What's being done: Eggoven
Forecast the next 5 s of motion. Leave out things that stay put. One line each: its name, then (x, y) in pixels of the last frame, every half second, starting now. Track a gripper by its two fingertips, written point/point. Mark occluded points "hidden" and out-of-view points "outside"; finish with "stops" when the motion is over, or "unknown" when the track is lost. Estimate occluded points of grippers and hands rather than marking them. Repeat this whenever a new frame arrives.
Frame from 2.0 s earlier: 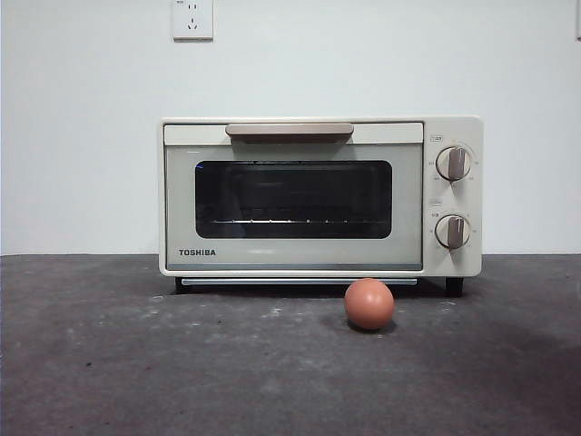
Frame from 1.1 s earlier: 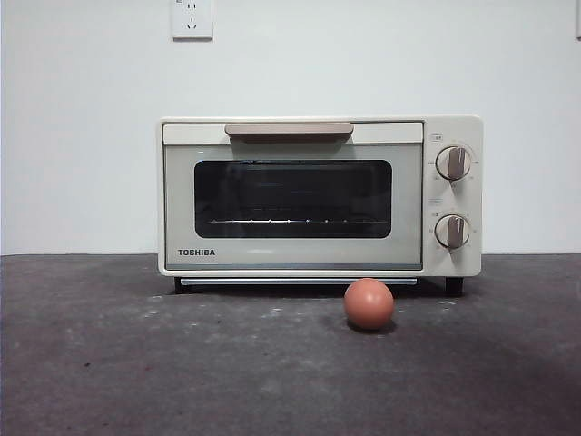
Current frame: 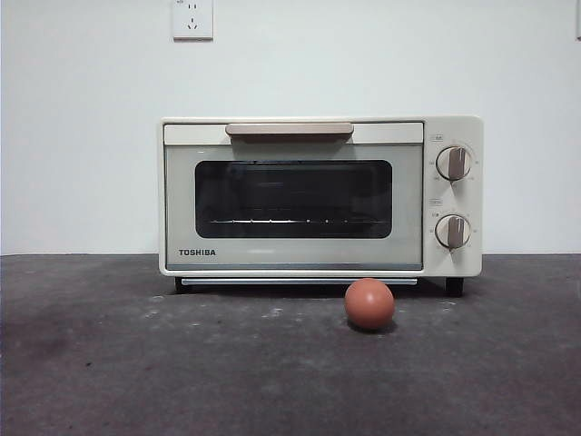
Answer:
brown egg: (369, 303) (369, 303) (369, 303) (369, 303) (371, 303) (383, 272) (405, 155) (430, 61) hidden hidden hidden
left gripper: outside outside outside outside outside outside (110, 25)/(113, 18) (183, 46)/(187, 39) (243, 97)/(247, 91) (261, 124)/(265, 119) (276, 129)/(281, 124)
right gripper: outside outside (409, 113)/(473, 155) (343, 255)/(411, 269) (338, 312)/(404, 317) (351, 286)/(404, 286) (368, 165)/(423, 172) (389, 69)/(436, 90) outside outside outside

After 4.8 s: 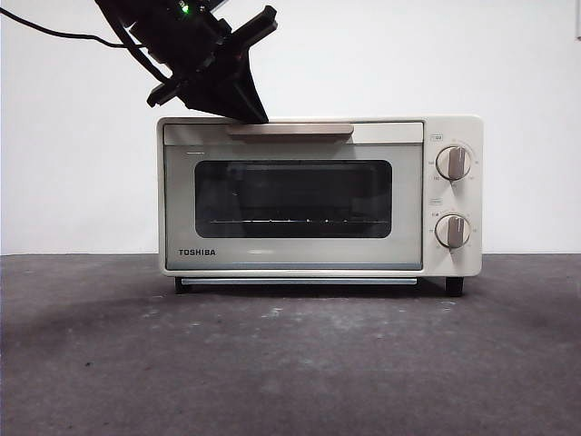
brown egg: hidden hidden hidden (495, 0) (390, 101) (348, 172) (340, 205) (341, 212) stops
toaster oven door: (293, 195) (292, 197) (290, 272) (290, 289) stops
left gripper: (263, 125)/(268, 121) (297, 134)/(303, 128) (301, 183)/(309, 177) (269, 107)/(277, 101) outside outside outside outside outside outside (74, 128)/(80, 121)
right gripper: outside outside outside (457, 0)/(498, 12) (355, 106)/(405, 116) (318, 178)/(365, 185) (312, 212)/(356, 217) (314, 218)/(358, 223) (311, 218)/(360, 224) (316, 182)/(365, 191) outside

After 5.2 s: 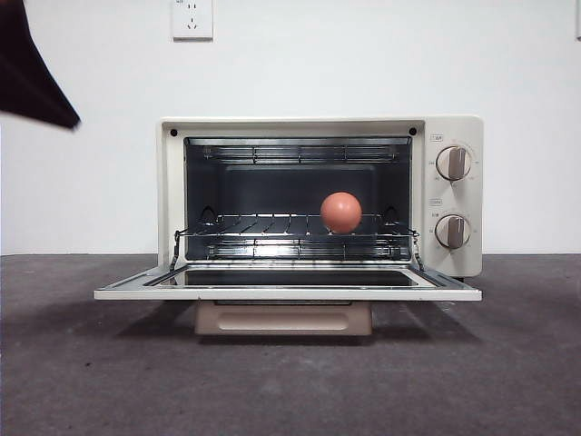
brown egg: (341, 213) (341, 213) (341, 212) (337, 197) (336, 203) stops
toaster oven door: (290, 288) (290, 288) (290, 284) (292, 211) (293, 196) stops
left gripper: (74, 128)/(80, 121) (118, 280)/(123, 273) (137, 305)/(143, 297) (168, 219)/(170, 213) (173, 173)/(174, 169) (147, 117)/(149, 111) (76, 76)/(80, 68) (34, 44)/(39, 34) (25, 34)/(31, 23) (20, 26)/(27, 15) outside
right gripper: outside outside outside outside outside outside (513, 9)/(535, 25) (502, 7)/(515, 18) (496, 3)/(503, 9) stops

